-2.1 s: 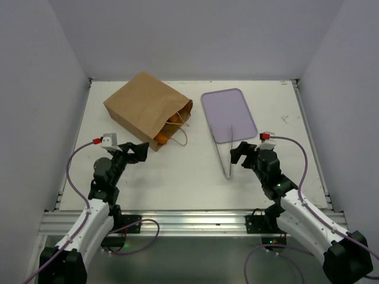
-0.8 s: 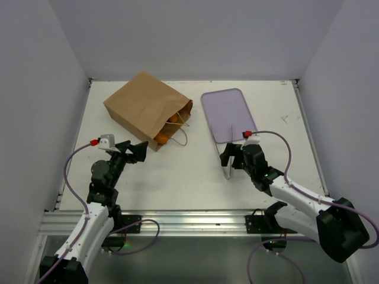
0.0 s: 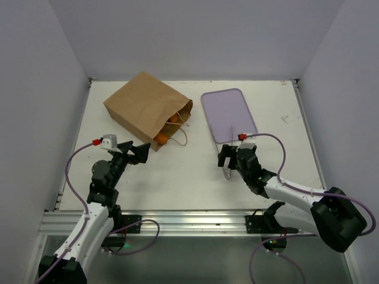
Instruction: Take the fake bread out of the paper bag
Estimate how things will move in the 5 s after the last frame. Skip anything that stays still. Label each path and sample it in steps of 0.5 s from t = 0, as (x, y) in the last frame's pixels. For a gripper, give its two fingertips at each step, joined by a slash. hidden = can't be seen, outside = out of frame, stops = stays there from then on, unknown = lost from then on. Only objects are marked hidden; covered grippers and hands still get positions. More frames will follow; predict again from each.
metal tongs: (225, 152) (225, 152) (225, 152) (225, 152) (225, 152) (225, 150) (224, 146) (218, 142) (215, 146) (219, 145) (221, 143)
robot's left gripper: (133, 141)/(149, 143) (134, 142)/(150, 144) (134, 142)/(150, 144) (134, 142)/(151, 144) (134, 142)/(151, 144) (134, 142)/(151, 144) (134, 142)/(151, 144) (134, 142)/(151, 144) (133, 140)/(150, 144) (132, 132)/(149, 136) (141, 125)/(158, 132)
robot's right gripper: (218, 155)/(238, 154) (216, 154)/(235, 154) (215, 155)/(234, 154) (216, 156)/(234, 156) (218, 157)/(232, 157) (220, 157)/(231, 157) (218, 150)/(229, 150) (213, 147)/(223, 146) (212, 151)/(221, 150) (218, 150)/(224, 149) (219, 149)/(226, 148)

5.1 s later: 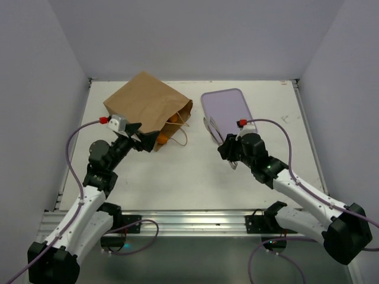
metal tongs: (221, 143) (223, 141) (224, 141) (224, 141) (224, 141) (224, 141) (223, 142) (218, 144) (207, 146) (195, 143) (184, 140)
long orange fake baguette: (165, 106) (165, 106) hidden hidden hidden hidden hidden hidden (165, 110) (165, 113) (164, 116)
small orange fake bread roll: (160, 138) (160, 138) hidden hidden hidden hidden hidden hidden (159, 141) (157, 145) (155, 148)
robot's left gripper: (142, 124)/(159, 131) (155, 116)/(176, 125) (150, 117)/(170, 128) (148, 127)/(165, 140) (149, 124)/(164, 135) (157, 121)/(165, 128) (163, 120)/(166, 122) (163, 117)/(163, 117) (160, 117)/(160, 117) (154, 120)/(154, 120) (154, 123)/(154, 123)
robot's right gripper: (219, 148)/(226, 148) (221, 146)/(229, 145) (223, 145)/(230, 144) (222, 146)/(230, 145) (221, 146)/(229, 146) (221, 146)/(229, 146) (221, 148)/(229, 147) (217, 149)/(225, 148) (203, 151)/(210, 148) (193, 150)/(200, 147) (183, 146)/(191, 144)

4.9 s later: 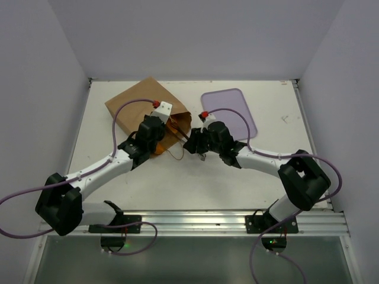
metal tongs: (185, 140) (181, 136) (176, 133) (174, 133) (177, 135) (186, 141) (200, 147) (215, 149) (228, 141) (226, 121) (220, 103)
fake bread slice: hidden hidden hidden hidden hidden (164, 130) (175, 133) (191, 132) (207, 123) (210, 106) (207, 89)
robot's right gripper: (184, 146)/(191, 144) (181, 141)/(189, 139) (177, 138)/(185, 136) (175, 137)/(180, 136) (177, 137)/(182, 136) (185, 146)/(189, 145) (198, 153)/(203, 152) (216, 160)/(221, 159) (229, 148)/(234, 148) (225, 125)/(230, 126) (218, 106)/(222, 108)

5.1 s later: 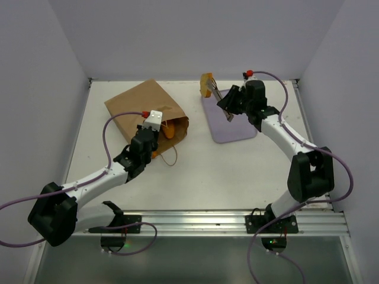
metal tongs: (219, 99) (220, 103) (221, 105) (225, 107) (228, 108) (231, 115) (227, 133) (216, 150) (208, 154) (202, 152) (194, 147)
fake bread slice: (206, 85) (207, 91) (207, 93) (211, 97) (215, 100) stops
robot's right gripper: (219, 104)/(223, 105) (218, 106)/(223, 108) (219, 107)/(225, 110) (222, 109)/(230, 112) (225, 110)/(233, 113) (228, 119)/(236, 122) (227, 137)/(236, 138) (214, 156)/(223, 155) (206, 161)/(214, 158) (199, 158)/(208, 156) (192, 153)/(200, 150)

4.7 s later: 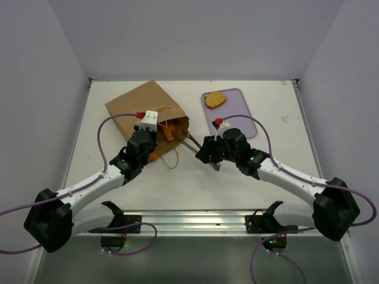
metal tongs: (198, 150) (190, 144) (186, 141) (183, 139) (179, 138) (177, 137) (177, 138) (180, 140) (189, 149) (200, 159) (216, 173)
long orange fake baguette: (163, 121) (163, 121) (163, 121) (163, 121) (164, 121) (165, 121) (165, 121) (166, 122) (171, 131) (178, 140) (191, 151)
robot's right gripper: (196, 155)/(204, 153) (189, 150)/(198, 147) (186, 147)/(196, 144) (183, 145)/(193, 142) (179, 145)/(190, 142) (179, 144)/(190, 141) (181, 147)/(189, 144) (182, 146)/(190, 143) (190, 156)/(198, 153) (201, 164)/(208, 161) (218, 180)/(225, 177)

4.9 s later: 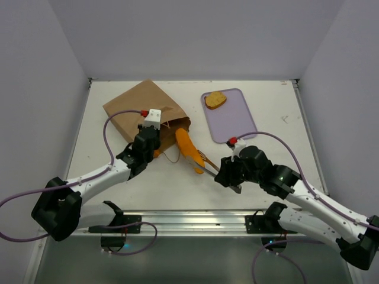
metal tongs: (215, 172) (228, 176) (227, 162) (226, 150) (225, 138) (224, 128) (220, 139) (216, 141) (219, 144) stops
long orange fake baguette: (189, 151) (207, 153) (210, 140) (212, 129) (214, 119) (216, 111) stops
robot's right gripper: (216, 179)/(223, 175) (228, 182)/(236, 180) (227, 169)/(236, 167) (226, 149)/(235, 148) (220, 138)/(228, 137) (222, 135)/(231, 135) (219, 133)/(232, 132) (218, 136)/(236, 136) (218, 142)/(235, 141) (215, 146)/(234, 145) (214, 151)/(233, 148)

